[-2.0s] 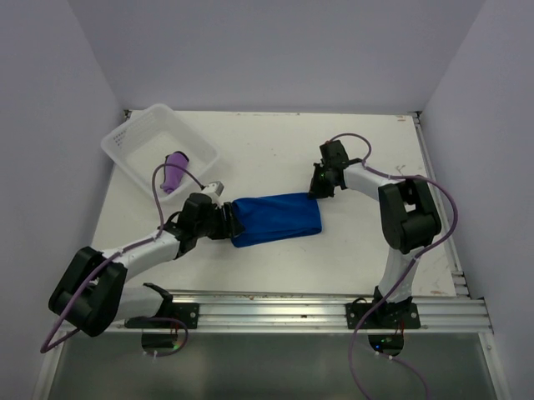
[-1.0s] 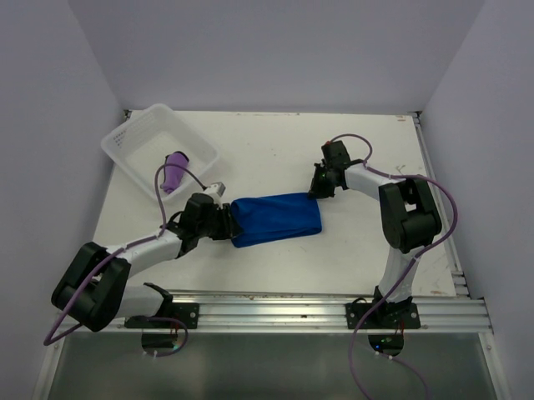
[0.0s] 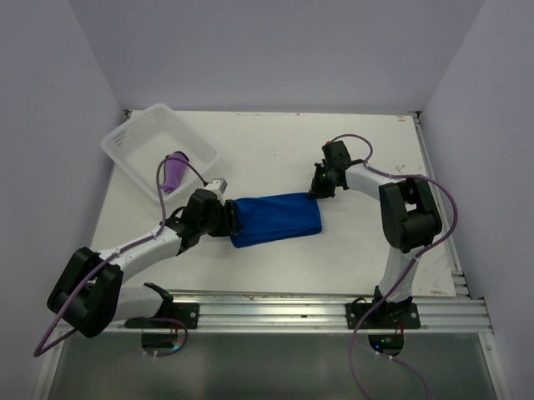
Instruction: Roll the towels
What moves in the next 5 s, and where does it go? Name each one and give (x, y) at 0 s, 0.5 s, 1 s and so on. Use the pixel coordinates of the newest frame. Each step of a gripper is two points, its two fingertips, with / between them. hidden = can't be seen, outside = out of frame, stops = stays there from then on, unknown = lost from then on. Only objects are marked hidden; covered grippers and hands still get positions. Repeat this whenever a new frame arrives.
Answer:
robot's left gripper: (231, 227)/(242, 227) (234, 226)/(245, 226) (235, 228)/(246, 228) (236, 230)/(245, 230) (239, 230)/(239, 230) (239, 228)/(239, 228) (235, 246)/(235, 246) (228, 226)/(247, 227) (224, 203)/(251, 203) (224, 199)/(252, 198) (240, 190)/(266, 191)
robot's right gripper: (309, 197)/(309, 197) (309, 197)/(309, 197) (309, 196)/(309, 196) (309, 197)/(309, 197) (309, 197)/(309, 197) (309, 197)/(309, 197) (309, 197)/(309, 197) (307, 190)/(315, 192) (320, 183)/(342, 189) (320, 211)/(341, 219) (313, 220)/(325, 227)

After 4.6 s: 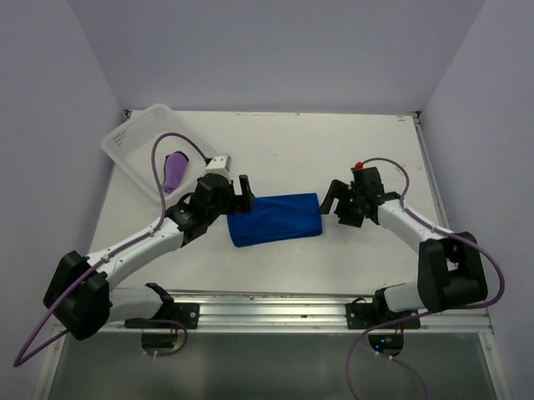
robot's left gripper: (226, 197)/(253, 197) (241, 190)/(267, 191) (246, 190)/(272, 192) (267, 201)/(288, 205) (288, 217)/(306, 222) (269, 213)/(287, 215) (289, 195)/(303, 190) (303, 206)/(315, 197) (311, 206)/(325, 199) (311, 199)/(326, 194) (315, 208)/(326, 207)
robot's right gripper: (319, 212)/(339, 220) (312, 221)/(323, 227) (308, 229)/(311, 231) (318, 233)/(318, 233) (326, 240)/(326, 240) (326, 235)/(326, 235) (322, 230)/(322, 230) stops

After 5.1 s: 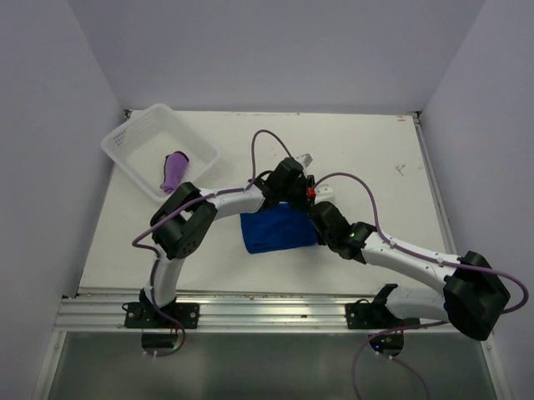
blue towel: (279, 227) (276, 228) (273, 230) (272, 230) (270, 230) (268, 228) stops
robot's left gripper: (316, 208)/(323, 207) (308, 215)/(309, 215) (298, 217)/(299, 217) (297, 218)/(297, 218) (294, 218)/(295, 217) (282, 201)/(288, 199) (292, 203)/(292, 203) (296, 218)/(296, 218) (293, 214)/(293, 214) (290, 215)/(290, 215) (289, 215)/(289, 215)
robot's right gripper: (322, 228)/(322, 228) (314, 232)/(321, 230) (309, 227)/(313, 226) (303, 233)/(304, 233) (297, 239)/(298, 239) (293, 236)/(294, 236) (292, 235)/(293, 236) (292, 236)/(294, 236) (293, 237)/(303, 238) (294, 241)/(309, 245) (288, 238)/(299, 241)

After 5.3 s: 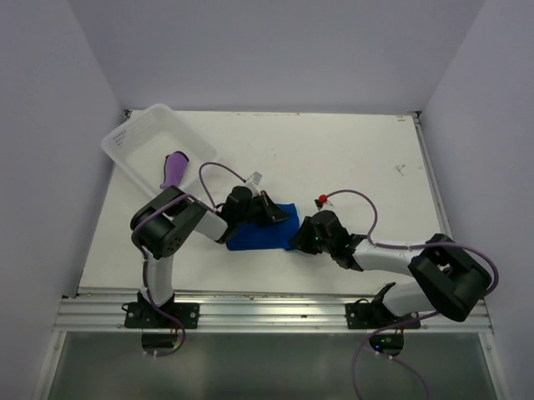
blue towel: (264, 227) (271, 232) (279, 237) (277, 238) (276, 238) (266, 238) (258, 238) (252, 240) (250, 242) stops
robot's left gripper: (288, 215)/(288, 215) (288, 212)/(288, 212) (290, 205)/(290, 205) (288, 205)/(288, 205) (275, 191)/(279, 189) (278, 189)/(282, 187) (278, 187)/(282, 185) (272, 208)/(276, 205) (267, 218)/(271, 216) (264, 222)/(265, 222) (262, 221)/(262, 221)
robot's right gripper: (290, 242)/(293, 243) (305, 237)/(306, 237) (316, 239)/(316, 239) (316, 242)/(316, 242) (315, 238)/(315, 238) (298, 242)/(299, 242) (285, 242)/(285, 242) (280, 242)/(280, 242) (279, 245)/(280, 245) (277, 249)/(279, 245) (269, 258)/(279, 246)

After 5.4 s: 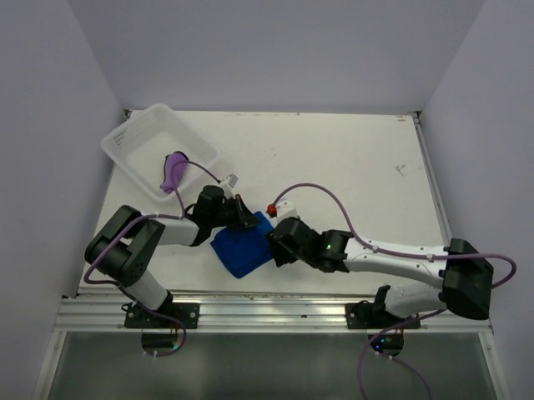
blue towel: (245, 245) (245, 245) (245, 245) (245, 245) (248, 246) (270, 240) (273, 239) (269, 237) (265, 236) stops
robot's left gripper: (259, 221)/(259, 221) (259, 221)/(259, 221) (258, 221)/(258, 221) (258, 222)/(258, 222) (258, 222)/(258, 222) (258, 217)/(258, 217) (257, 216)/(257, 216) (257, 210)/(257, 210) (264, 199)/(264, 199) (276, 205)/(276, 205) (285, 218)/(285, 218)
robot's right gripper: (273, 252)/(288, 243) (275, 230)/(289, 230) (267, 240)/(280, 241) (265, 249)/(273, 249) (273, 247)/(273, 247) (295, 241)/(296, 241) (296, 241)/(297, 240) (289, 241)/(291, 240) (285, 246)/(286, 245) stops

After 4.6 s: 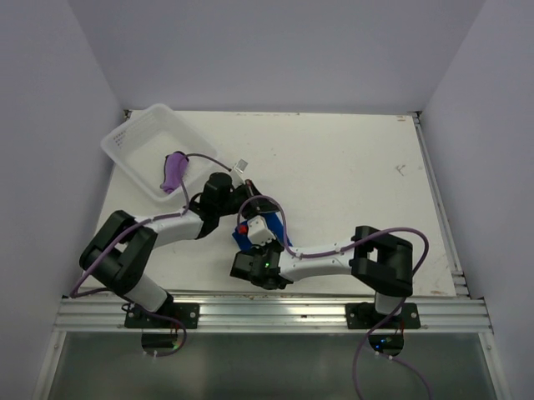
robot's left gripper: (279, 209)/(279, 209) (284, 224)/(284, 224) (282, 224)/(282, 224) (279, 226)/(279, 226) (278, 225)/(278, 225) (277, 226)/(277, 226) (276, 226)/(276, 226) (275, 226)/(275, 226) (272, 221)/(272, 221) (263, 206)/(263, 206) (263, 204)/(263, 204)
robot's right gripper: (281, 245)/(283, 244) (283, 245)/(285, 244) (278, 249)/(288, 244) (274, 247)/(292, 242) (284, 240)/(302, 241) (276, 242)/(290, 245) (270, 242)/(283, 245) (270, 248)/(275, 249) (272, 245)/(273, 245) (280, 244)/(282, 243) (276, 245)/(277, 244)

